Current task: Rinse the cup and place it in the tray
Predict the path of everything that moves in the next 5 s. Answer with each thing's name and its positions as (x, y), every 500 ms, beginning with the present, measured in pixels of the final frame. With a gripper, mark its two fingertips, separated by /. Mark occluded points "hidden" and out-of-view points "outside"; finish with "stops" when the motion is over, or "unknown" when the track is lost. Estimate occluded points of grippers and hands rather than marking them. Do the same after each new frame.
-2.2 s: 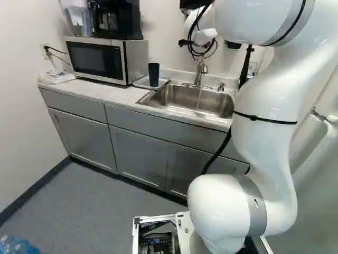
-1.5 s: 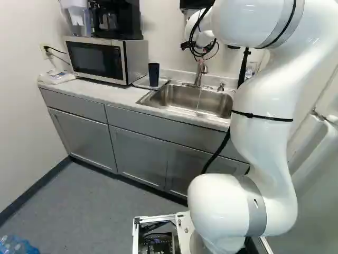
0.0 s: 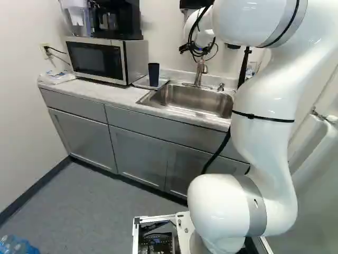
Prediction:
robot gripper: (181, 53)/(204, 55) (182, 52)/(204, 53) (187, 49)/(209, 52) (189, 53)/(212, 56) (191, 63)/(216, 65) (194, 72)/(219, 74) stops

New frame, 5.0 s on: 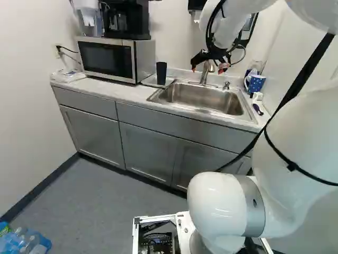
metal faucet lever: (207, 60) (210, 60) (212, 60) (215, 60) (219, 60) (223, 59) (225, 59) (225, 59) hidden hidden hidden
robot gripper: (194, 72)/(219, 74) (194, 72)/(219, 74) (194, 72)/(219, 74) (194, 72)/(219, 74) (194, 72)/(219, 74) (194, 72)/(219, 74) (194, 72)/(219, 74) (194, 72)/(219, 74) (192, 75)/(218, 77) (190, 80)/(215, 81) (185, 86)/(211, 89)

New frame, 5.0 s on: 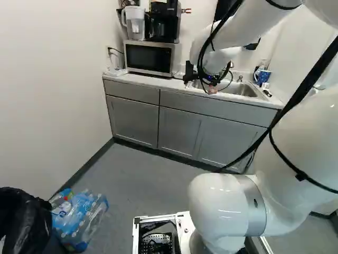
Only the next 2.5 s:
robot gripper: (185, 86)/(211, 89) (180, 94)/(206, 97) (176, 102)/(203, 106) (173, 110)/(200, 115) (172, 115)/(199, 120) (172, 116)/(199, 122)

